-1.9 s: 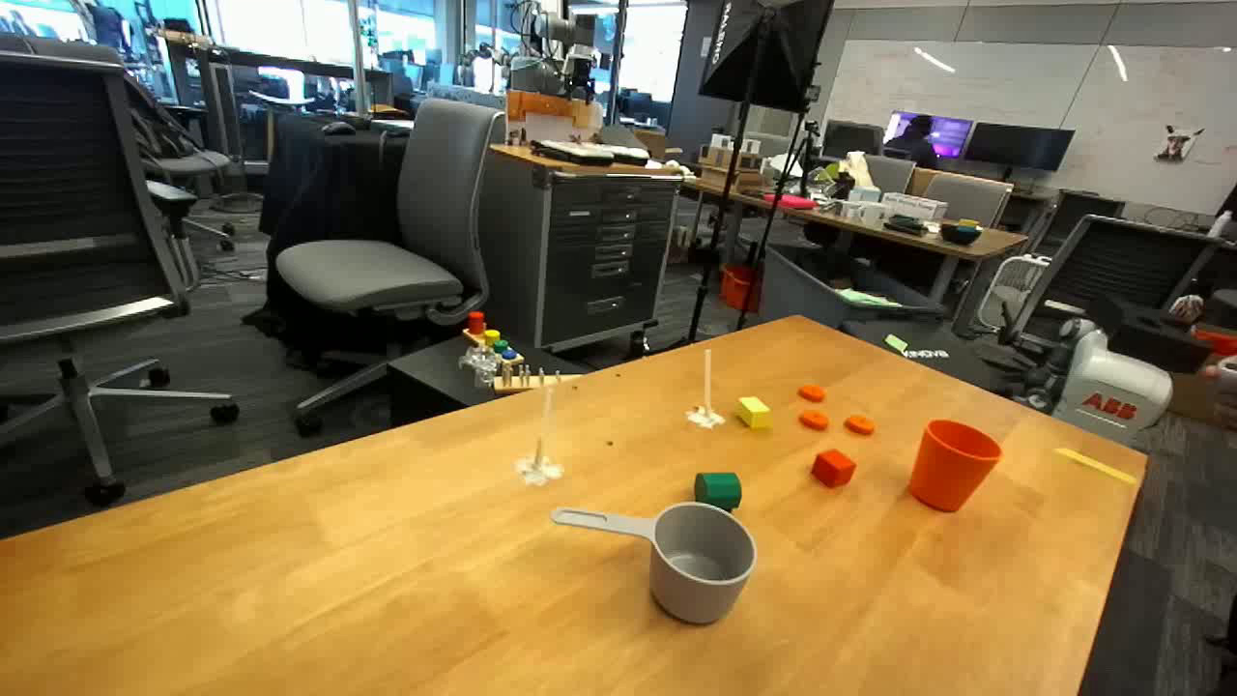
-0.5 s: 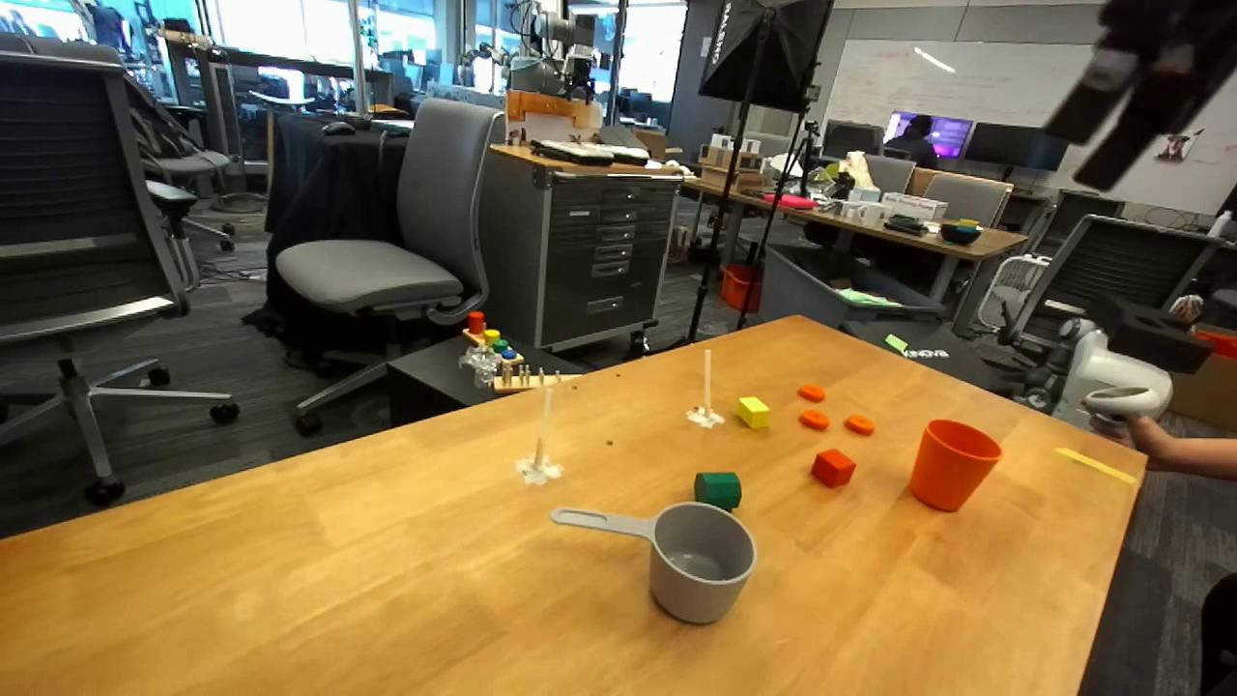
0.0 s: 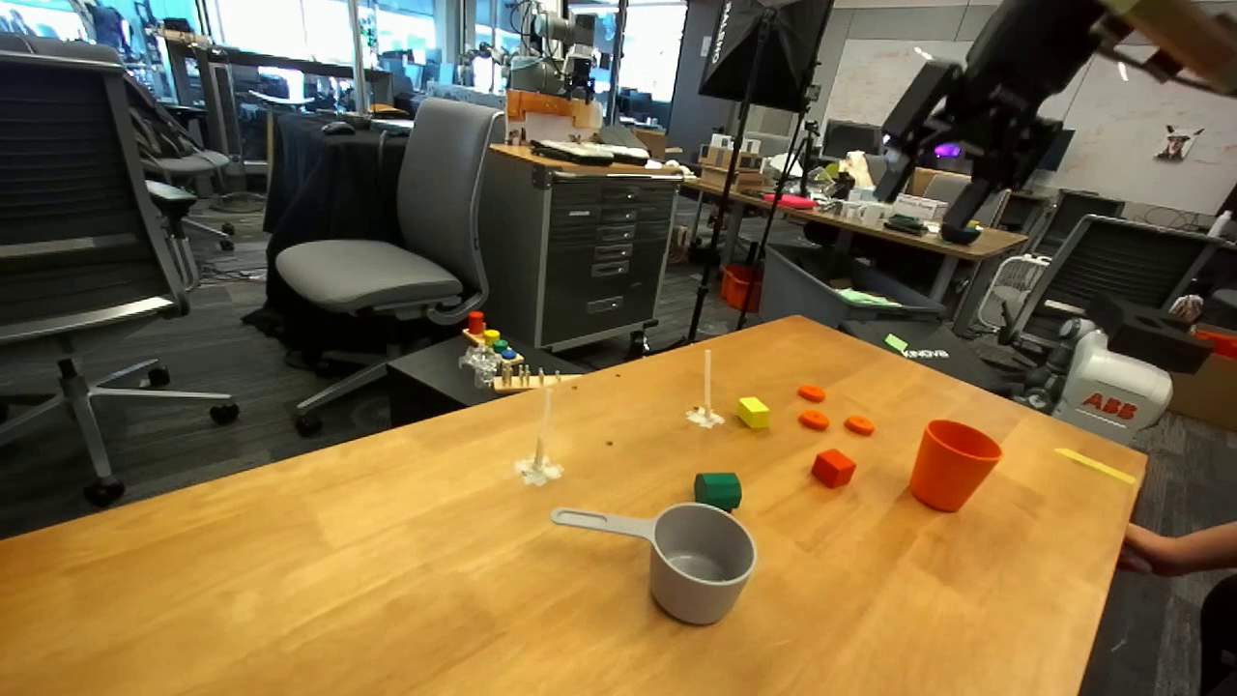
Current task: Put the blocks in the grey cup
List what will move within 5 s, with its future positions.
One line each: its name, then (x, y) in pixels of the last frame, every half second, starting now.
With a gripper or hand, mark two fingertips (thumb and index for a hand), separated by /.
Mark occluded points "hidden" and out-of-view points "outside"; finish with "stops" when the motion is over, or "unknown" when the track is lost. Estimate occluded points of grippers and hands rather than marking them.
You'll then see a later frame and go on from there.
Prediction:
red cube block: (833, 468) (833, 468) (833, 468) (833, 468) (833, 468) (833, 468) (833, 468) (833, 468) (835, 468) (850, 470) (868, 474)
white VR controller: hidden hidden (1204, 452) (1188, 496) (1177, 511) (1182, 505) (1203, 504) (1217, 509) (1222, 514) (1221, 513) (1217, 494)
operator's hand: (1117, 534)/(1111, 553) outside (1198, 457)/(1184, 477) (1180, 495)/(1169, 520) (1167, 508)/(1153, 534) (1173, 504)/(1154, 528) (1201, 504)/(1183, 529) (1225, 511)/(1210, 532) (1233, 518)/(1220, 536) (1233, 517)/(1219, 534) (1225, 497)/(1210, 514)
gripper: (950, 220)/(885, 197) (930, 330)/(857, 319) (915, 343)/(843, 333) (876, 390)/(806, 394) (881, 425)/(815, 435) (859, 430)/(795, 440) (840, 430)/(775, 437) (845, 443)/(778, 450) (870, 456)/(802, 464) (878, 465)/(830, 469) (869, 455)/(862, 455)

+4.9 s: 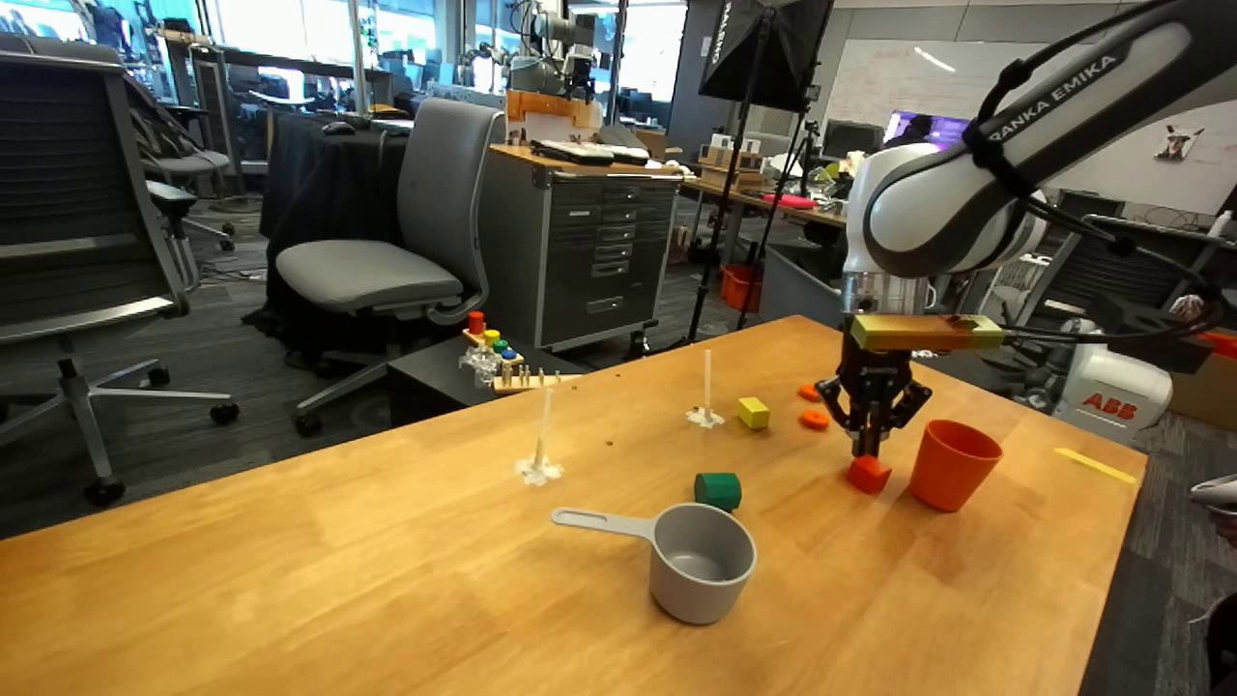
white VR controller: (1218, 495) (1210, 486) (1213, 488) (1216, 492) (1215, 502) (1219, 511) (1225, 518) (1225, 529) (1227, 526) (1227, 524) (1222, 502)
operator's hand: (1227, 499)/(1212, 514) (1213, 488)/(1197, 509) (1212, 488)/(1185, 496) (1212, 492)/(1176, 491) (1211, 501)/(1171, 504) (1217, 511)/(1179, 515) (1226, 519)/(1196, 523) (1227, 528)/(1197, 532) (1230, 527)/(1201, 531) (1231, 526)/(1205, 530) (1223, 503)/(1197, 510)
gripper: (872, 458)/(858, 459) (880, 440)/(851, 438) (902, 419)/(836, 428) (919, 405)/(859, 427) (912, 403)/(861, 425) (890, 424)/(848, 451) (894, 439)/(852, 468) (896, 446)/(852, 470) (887, 461)/(840, 481) (881, 470)/(836, 485) (864, 476)/(843, 481)

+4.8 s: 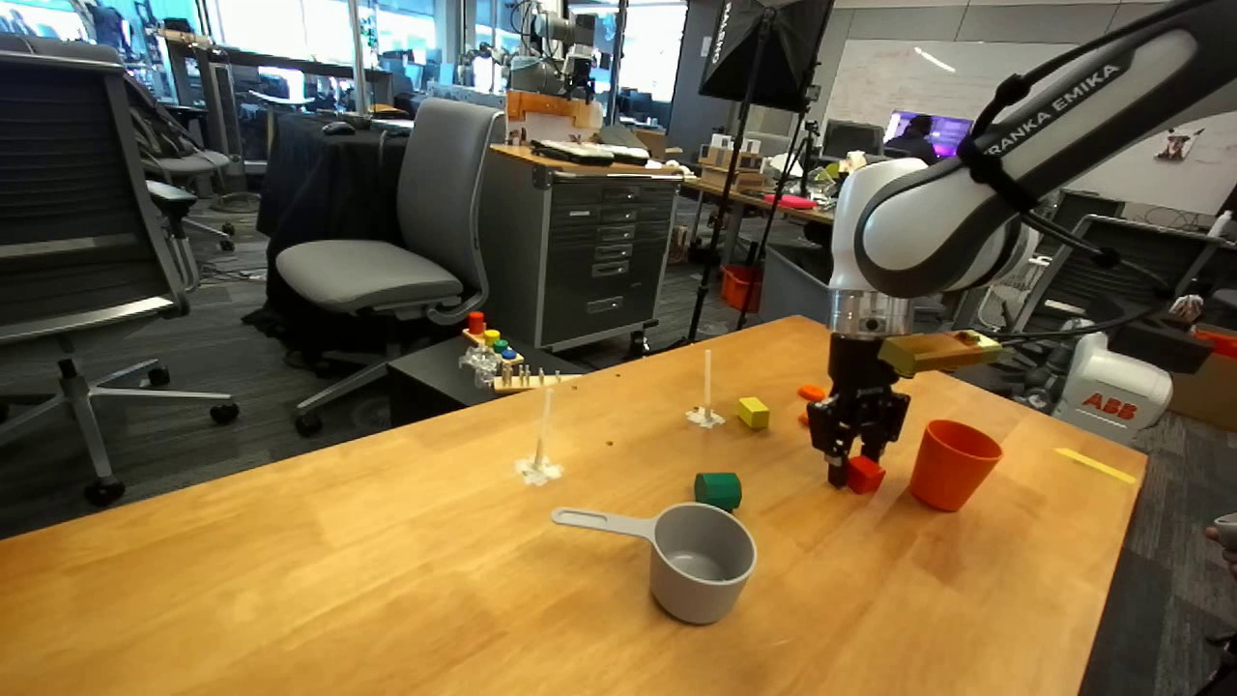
red cube block: (862, 474) (851, 437) (835, 409) (792, 434) (750, 459) (723, 524) (723, 562) (738, 549) stops
grey measuring cup: (692, 559) (692, 559) (692, 559) (692, 559) (692, 559) (699, 559) (716, 551) (731, 541) stops
white VR controller: (1227, 526) (1213, 466) (1200, 414) hidden hidden hidden hidden (1226, 447) (1209, 497) (1201, 521) (1204, 532)
operator's hand: (1231, 528)/(1206, 532) (1211, 467)/(1184, 477) (1193, 414)/(1166, 429) outside outside outside outside (1226, 445)/(1200, 449) (1205, 494)/(1171, 495) (1196, 517)/(1157, 517) (1200, 528)/(1163, 526)
gripper: (867, 476)/(838, 484) (867, 472)/(845, 475) (838, 398)/(816, 396) (787, 350)/(764, 343) (748, 440)/(720, 434) (737, 538)/(692, 539) (760, 513)/(684, 517) (791, 433)/(721, 438) (797, 450)/(724, 454) (786, 473)/(714, 477) (756, 492)/(683, 498)

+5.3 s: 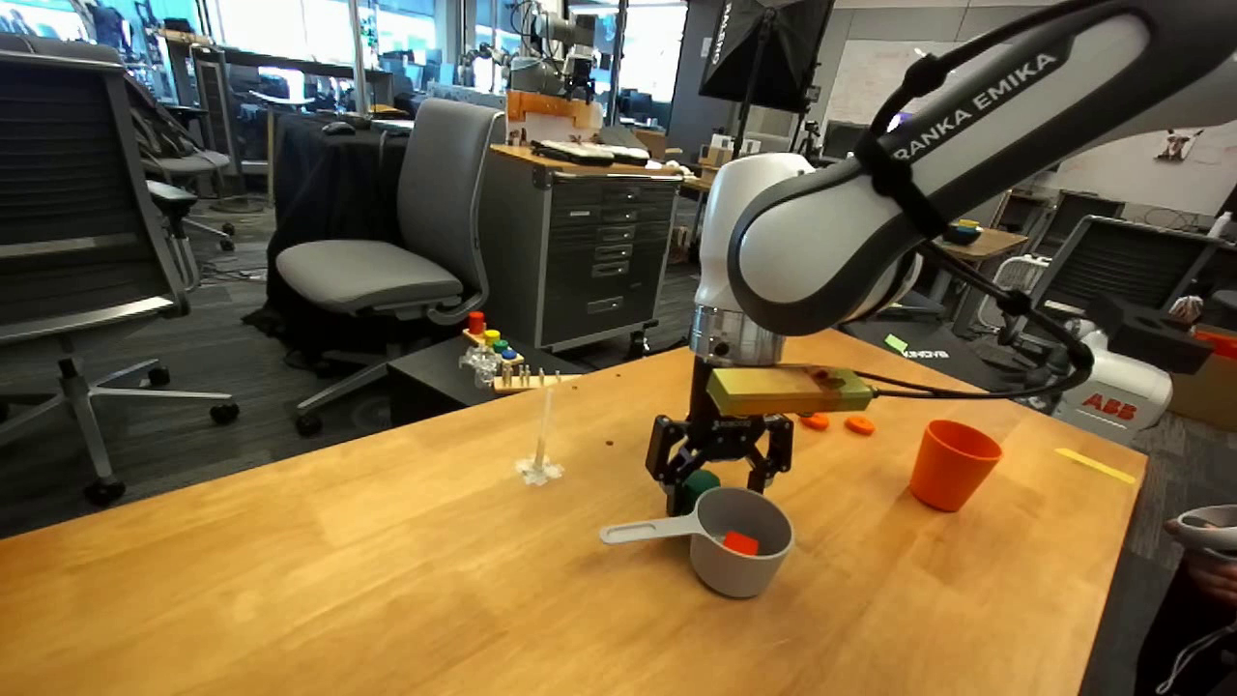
green octagonal block: (698, 491) (709, 488) (715, 471) (724, 387) (748, 369) (777, 458) (796, 530) (791, 545) (781, 526) (765, 533) (763, 534)
white VR controller: (1206, 532) (1215, 520) (1227, 437) hidden hidden hidden hidden hidden hidden (1231, 470) hidden
operator's hand: (1202, 528)/(1167, 526) (1217, 521)/(1188, 520) (1231, 434)/(1211, 439) outside outside outside outside outside outside (1233, 466)/(1210, 470) (1197, 474)/(1179, 483)
gripper: (750, 506)/(676, 514) (731, 504)/(682, 509) (728, 492)/(693, 493) (738, 405)/(701, 400) (760, 384)/(721, 375) (790, 474)/(747, 466) (816, 562)/(772, 560) (806, 565)/(763, 563) (795, 545)/(752, 542) (788, 519)/(728, 517) (797, 456)/(719, 453)

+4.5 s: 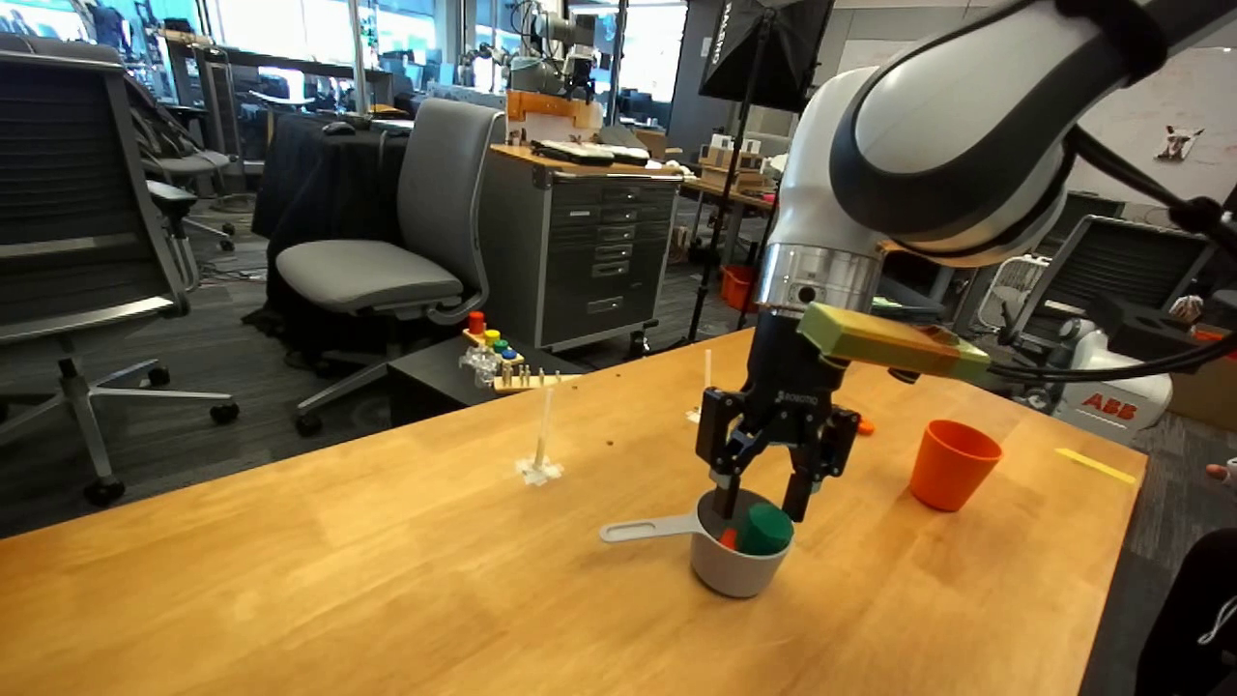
yellow cube block: hidden hidden hidden (754, 412) (754, 412) (754, 412) (754, 412) (745, 412) (727, 414) (708, 415) (701, 433)
white VR controller: (1231, 470) hidden hidden hidden (1184, 414) (1179, 437) (1166, 443) (1169, 430) (1193, 408) (1216, 386) hidden
operator's hand: (1233, 466)/(1210, 470) (1195, 475)/(1177, 484) (1156, 483)/(1143, 497) (1145, 465)/(1130, 482) (1174, 418)/(1149, 437) (1168, 442)/(1145, 464) (1157, 443)/(1140, 472) (1163, 429)/(1150, 458) (1192, 411)/(1179, 434) (1220, 393)/(1208, 410) outside
gripper: (788, 518)/(725, 516) (799, 447)/(722, 443) (854, 327)/(786, 322) (847, 341)/(783, 342) (809, 366)/(748, 369) (809, 387)/(749, 392) (791, 414)/(731, 419) (773, 407)/(721, 414) (754, 414)/(733, 416) (723, 421)/(702, 418) (696, 434)/(671, 428)

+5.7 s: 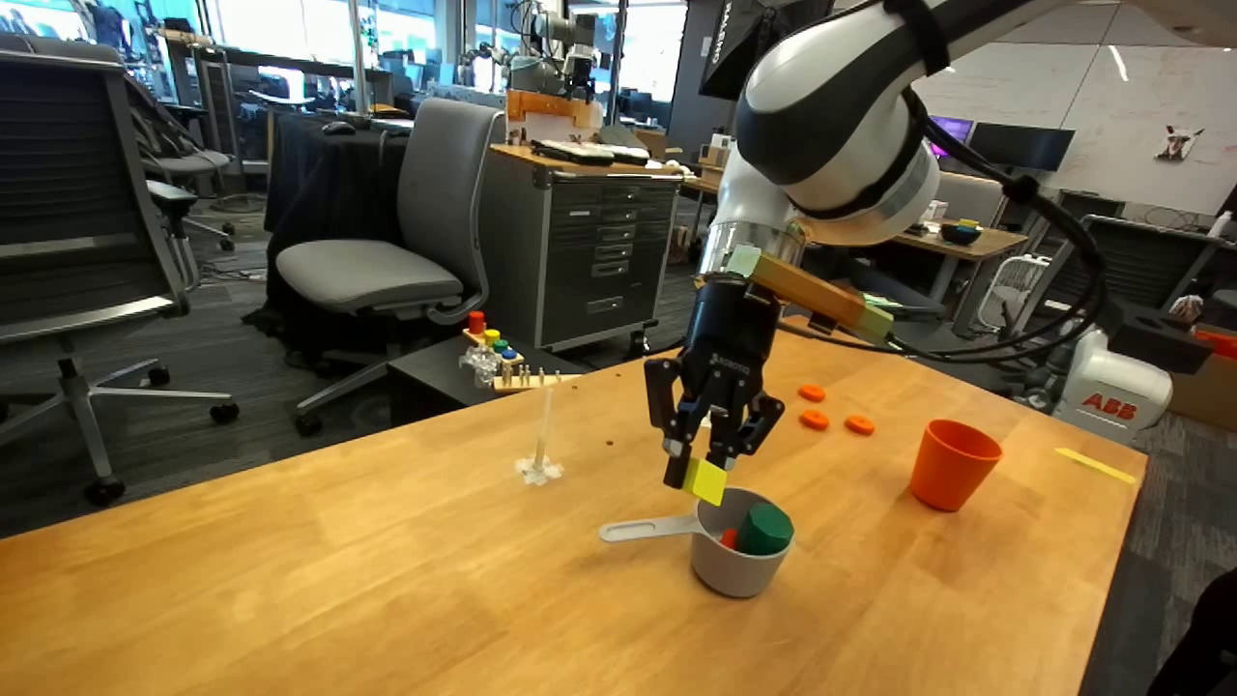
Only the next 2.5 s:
green octagonal block: (763, 534) (763, 534) (763, 534) (785, 537) (823, 538) (829, 536)
yellow cube block: (705, 481) (720, 488) (724, 490) (753, 497) (794, 507) (798, 508)
grey measuring cup: (731, 541) (731, 541) (731, 541) (752, 545) (792, 542) (800, 536)
gripper: (706, 497)/(676, 490) (723, 507)/(693, 500) (723, 507)/(692, 500) (756, 515)/(725, 508) (832, 523)/(775, 513) (865, 499)/(781, 496)

